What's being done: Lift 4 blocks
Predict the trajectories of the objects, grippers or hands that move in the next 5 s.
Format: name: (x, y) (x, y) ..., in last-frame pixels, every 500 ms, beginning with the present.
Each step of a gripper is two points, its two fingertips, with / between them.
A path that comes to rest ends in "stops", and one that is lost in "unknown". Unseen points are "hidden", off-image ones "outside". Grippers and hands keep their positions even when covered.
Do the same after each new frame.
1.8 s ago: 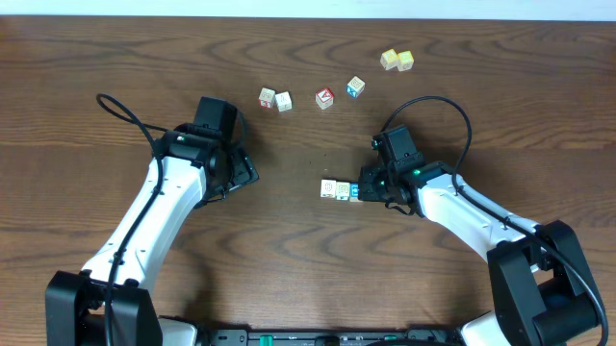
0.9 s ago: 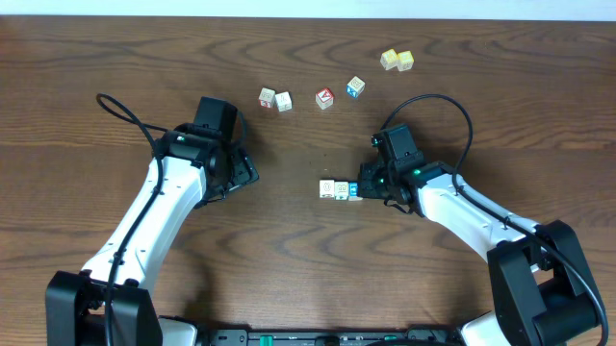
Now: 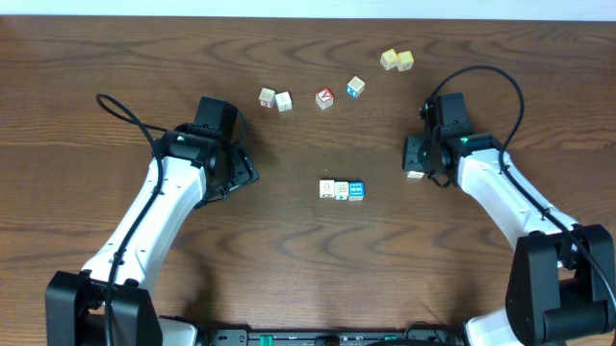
robot's right gripper: (407, 155)/(427, 158) (406, 162)/(429, 166) (409, 167)/(425, 169) (408, 165)/(424, 167) (409, 166)/(424, 168) (408, 166)/(424, 168) (408, 167)/(423, 169) (409, 169)/(420, 170) (386, 179)/(396, 181) (365, 191)/(378, 192) (365, 191)/(385, 192)

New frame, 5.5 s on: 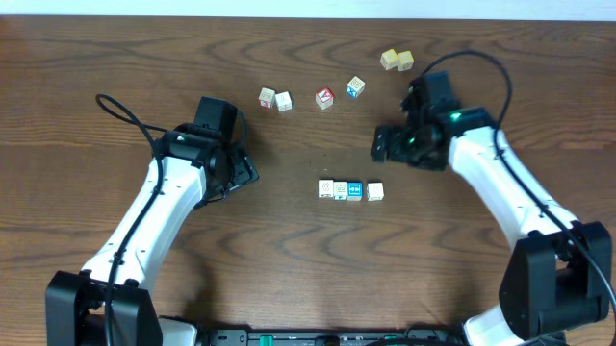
robot's left gripper: (208, 192)/(244, 174) (207, 192)/(245, 173) (233, 195)/(272, 181) (283, 186)/(284, 186) (301, 194)/(302, 194) (304, 191)/(305, 190) (315, 191)/(316, 191) (319, 194)/(320, 194) stops
robot's right gripper: (374, 150)/(416, 157) (409, 152)/(452, 162) (406, 175)/(444, 188) (415, 182)/(420, 184) (394, 183)/(396, 184) (390, 191)/(390, 191) (387, 191)/(387, 191) (387, 192)/(387, 192) (385, 190)/(385, 190) stops

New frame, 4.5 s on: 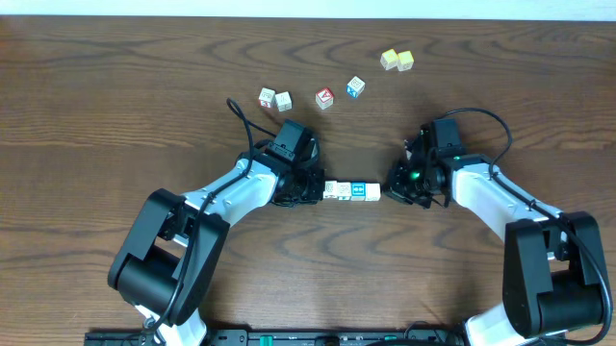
robot's left gripper: (320, 195)/(321, 195) (320, 195)/(321, 194) (316, 201)/(317, 201) (307, 163)/(308, 163) (323, 162)/(325, 162) (321, 150)/(322, 150) (338, 159)/(339, 159) (334, 164)/(336, 164) (334, 168)/(335, 168) (330, 176)/(332, 176) (331, 176)/(332, 176)
robot's right gripper: (381, 190)/(381, 190) (382, 187)/(382, 187) (386, 189)/(386, 189) (398, 179)/(409, 184) (387, 168)/(425, 182) (387, 164)/(424, 178) stops

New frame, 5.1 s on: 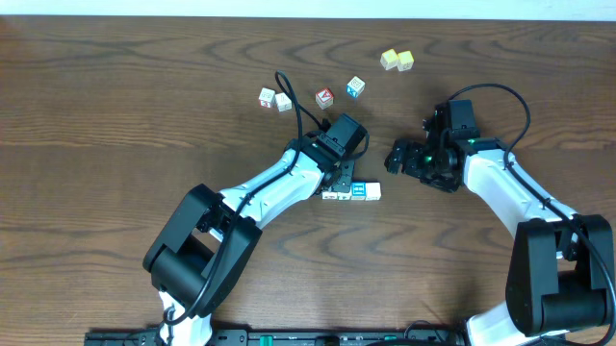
robot's left gripper: (331, 176)/(332, 176) (334, 177)/(335, 177) (334, 169)/(335, 169) (344, 179)/(345, 179) (346, 178)/(347, 178) (349, 176)/(351, 176) (357, 179)/(359, 179) (359, 175)/(360, 175) (356, 180)/(357, 180) (358, 178)/(359, 178) (305, 157)/(306, 156)

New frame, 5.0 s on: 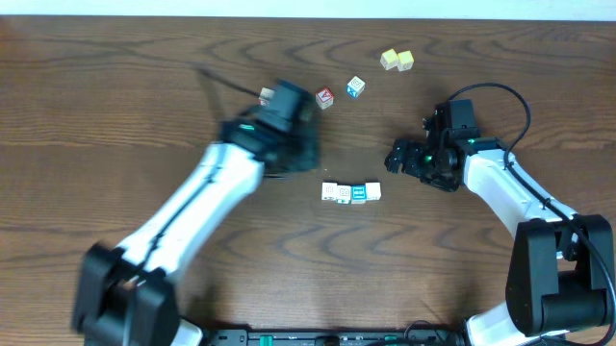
robot's left gripper: (305, 157)/(306, 156) (254, 192)/(258, 191) (219, 188)/(251, 177) (216, 189)/(248, 175) stops
robot's right gripper: (387, 162)/(424, 176) (382, 171)/(402, 179) (410, 190)/(414, 191) (379, 187)/(379, 187) (343, 208)/(343, 208) (344, 212)/(344, 212) (343, 214)/(343, 214) (343, 210)/(343, 210) (344, 208)/(344, 208) (343, 206)/(343, 206) (348, 209)/(348, 209)

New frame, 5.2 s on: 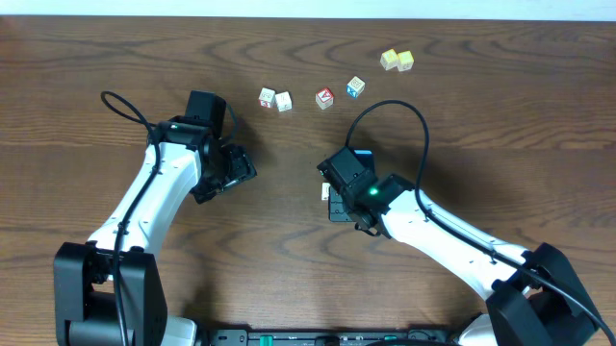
robot's right gripper: (348, 203)/(348, 203) (354, 209)/(354, 209) (360, 210)/(360, 210) (363, 210)/(363, 210) (359, 214)/(359, 214) (358, 212)/(358, 212) (357, 210)/(357, 210) (356, 209)/(356, 209) (355, 208)/(355, 208) stops

